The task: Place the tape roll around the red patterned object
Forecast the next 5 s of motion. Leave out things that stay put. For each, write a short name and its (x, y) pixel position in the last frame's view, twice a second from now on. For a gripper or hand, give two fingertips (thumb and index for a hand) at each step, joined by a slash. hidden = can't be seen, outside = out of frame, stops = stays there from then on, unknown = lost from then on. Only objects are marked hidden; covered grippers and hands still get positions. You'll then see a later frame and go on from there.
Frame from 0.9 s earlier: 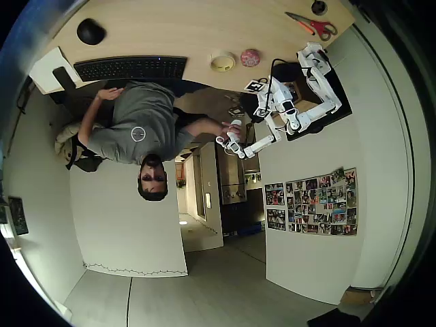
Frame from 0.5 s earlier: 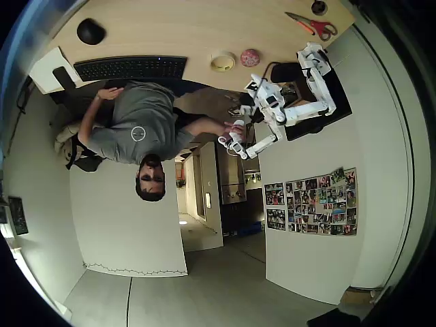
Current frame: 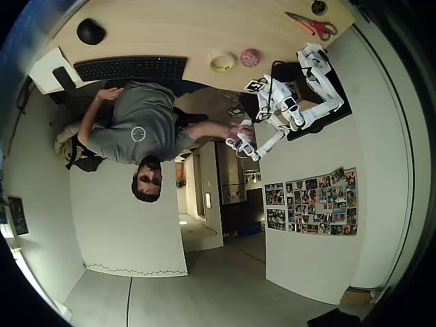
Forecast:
cream masking tape roll: (222, 62) (222, 62) (222, 62) (222, 62) (222, 62) (222, 62) (222, 65) (237, 84) (247, 74) (250, 66) (251, 57)
white robot gripper: (266, 75)/(265, 78) (243, 66)/(243, 70) (230, 59)/(226, 70) (229, 57)/(222, 70) (231, 55)/(224, 67) (228, 50)/(223, 60) (228, 56)/(227, 61) (244, 74)/(243, 80) (254, 65)/(253, 70) (258, 60)/(255, 66) (259, 56)/(255, 63)
hand on the right: (230, 141)/(231, 123) (212, 137)/(214, 121) (203, 131)/(207, 117) (202, 128)/(208, 114) (202, 128)/(207, 114) (202, 127)/(204, 114) (210, 136)/(207, 124) (224, 140)/(219, 128) (229, 131)/(225, 118) (227, 128)/(225, 115) (224, 127)/(224, 113)

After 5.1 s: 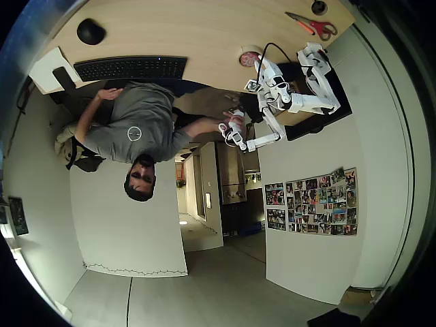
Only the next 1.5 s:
white robot gripper: (260, 55)/(255, 62) (260, 67)/(260, 72) (255, 70)/(255, 75) (252, 72)/(253, 76)
hand on the left: (115, 88)/(123, 89) (115, 88)/(123, 89) (127, 84)/(139, 83) (134, 82)/(148, 79)
hand on the right: (223, 127)/(224, 112) (228, 142)/(228, 124) (225, 140)/(225, 123) (223, 138)/(223, 122)

